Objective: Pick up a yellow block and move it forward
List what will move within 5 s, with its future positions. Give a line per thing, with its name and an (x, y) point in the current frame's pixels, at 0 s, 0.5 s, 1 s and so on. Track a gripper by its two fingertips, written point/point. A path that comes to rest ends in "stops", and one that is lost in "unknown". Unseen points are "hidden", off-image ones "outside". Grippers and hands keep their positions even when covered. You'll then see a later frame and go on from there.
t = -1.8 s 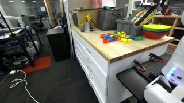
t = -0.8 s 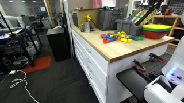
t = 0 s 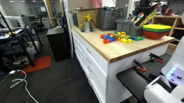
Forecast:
yellow cube block: (130, 41) (130, 41) (130, 41) (130, 41) (130, 41) (130, 41) (130, 41) (131, 41) (132, 41) (132, 41) (133, 37)
gripper: (143, 20)/(136, 20) (139, 26)/(132, 26) (136, 33)/(128, 34) (134, 38)/(126, 38) (135, 40)/(126, 39) (136, 40)/(127, 39) (136, 40)/(127, 39) (137, 40)/(128, 39) (136, 42)/(129, 41) (134, 42)/(131, 42) (134, 38)/(131, 38)

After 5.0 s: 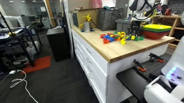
yellow cube block: (133, 37) (134, 28) (130, 23) (129, 26) (128, 29) (127, 31) (129, 35) (133, 36) stops
gripper: (134, 38)/(131, 38) (136, 29)/(132, 29) (131, 24)/(128, 24) (128, 28)/(126, 28) (127, 30)/(125, 31) (128, 30)/(126, 32) (129, 28)/(123, 32) (129, 23)/(122, 26) (130, 19)/(122, 22) (130, 21)/(122, 22) (133, 24)/(125, 25)

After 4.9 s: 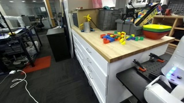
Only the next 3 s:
gripper: (133, 23)/(124, 24) (132, 26)/(124, 27) (129, 28)/(122, 29) (128, 30)/(121, 31) stops

